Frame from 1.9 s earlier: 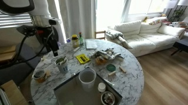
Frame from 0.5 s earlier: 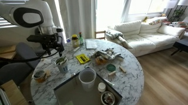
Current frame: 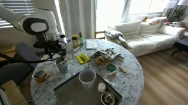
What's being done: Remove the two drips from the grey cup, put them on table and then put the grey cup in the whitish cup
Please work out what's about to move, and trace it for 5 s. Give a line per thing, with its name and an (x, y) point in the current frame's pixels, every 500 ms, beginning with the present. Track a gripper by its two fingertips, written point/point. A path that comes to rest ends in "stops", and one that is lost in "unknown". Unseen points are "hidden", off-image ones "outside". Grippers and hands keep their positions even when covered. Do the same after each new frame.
gripper: (63, 60)/(52, 59) (64, 61)/(54, 61) (65, 61)/(55, 61) (63, 62)/(58, 62) (65, 62)/(56, 62) (65, 61)/(55, 61) (65, 61)/(56, 61) (66, 61)/(57, 61) (65, 61)/(59, 61) (64, 61)/(61, 61) (64, 61)/(61, 61)

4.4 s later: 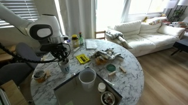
whitish drip pack with green top: (64, 65) (62, 62) (61, 60) (59, 57) (52, 52) (49, 52) (51, 56) (54, 59) (55, 60) stops
gripper: (64, 61)/(60, 61) (64, 61)/(61, 61) (62, 58)/(60, 58) (60, 54)/(57, 54) (53, 46)/(50, 47) (48, 47)/(45, 48) (51, 53)/(49, 53) (55, 55)/(52, 55) (58, 53)/(52, 54) (64, 49)/(55, 49) (68, 55)/(58, 55)

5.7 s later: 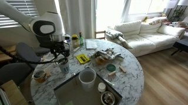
drip pack with purple print: (63, 64) (64, 64) (65, 63) (65, 59) (63, 53) (58, 48) (55, 48) (57, 53) (58, 58) (58, 60) (59, 61)
gripper: (66, 60)/(57, 58) (64, 62)/(59, 61) (62, 62)/(62, 62) (63, 57)/(63, 57) (60, 49)/(60, 49) (54, 42)/(53, 42) (52, 44)/(52, 44) (55, 49)/(55, 49) (56, 53)/(56, 53) (56, 55)/(56, 55) (58, 55)/(54, 56)

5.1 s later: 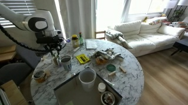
grey cup with blue print: (66, 63) (66, 63) (66, 63) (66, 63) (66, 63) (66, 63) (68, 63) (68, 59) (70, 51) (70, 50) (75, 51)
gripper: (59, 55)/(53, 55) (62, 50)/(52, 51) (66, 49)/(56, 49) (70, 51)/(61, 50) (74, 59)/(66, 56) (74, 63)/(68, 61) (74, 62)/(73, 62) (73, 57)/(72, 57) (73, 47)/(73, 46) (73, 46)/(73, 46) (78, 45)/(78, 44)

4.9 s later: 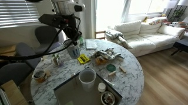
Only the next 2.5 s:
grey cup with blue print: (72, 49) (81, 56) (84, 62) (86, 68) (87, 72) (88, 79)
gripper: (76, 45)/(76, 45) (86, 51)/(85, 51) (90, 60)/(90, 60) (92, 64)/(91, 64) (94, 68)/(91, 66) (98, 65)/(89, 58)

